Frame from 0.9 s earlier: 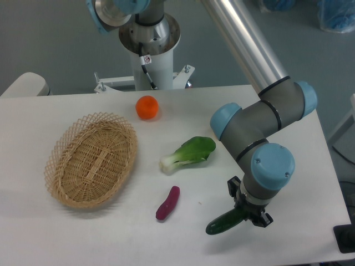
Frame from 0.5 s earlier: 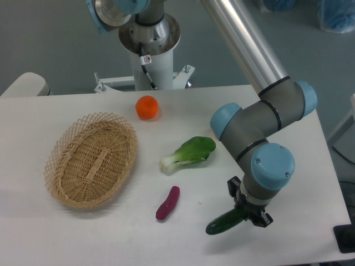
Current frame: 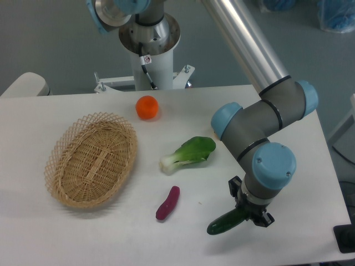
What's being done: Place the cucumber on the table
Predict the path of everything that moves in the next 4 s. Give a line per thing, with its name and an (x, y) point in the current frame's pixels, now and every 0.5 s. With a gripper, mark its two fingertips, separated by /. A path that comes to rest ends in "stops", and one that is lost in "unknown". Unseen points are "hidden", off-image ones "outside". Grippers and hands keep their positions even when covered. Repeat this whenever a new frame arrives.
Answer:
dark green cucumber: (232, 219) (233, 207) (229, 201) (221, 204) (214, 208) stops
gripper: (245, 215)/(242, 211) (251, 201)/(248, 197) (241, 193)/(239, 190) (234, 198)/(231, 195) (227, 202)/(220, 196) (230, 211)/(208, 193) (241, 210)/(217, 188) (256, 214)/(233, 189) (262, 229)/(239, 203)

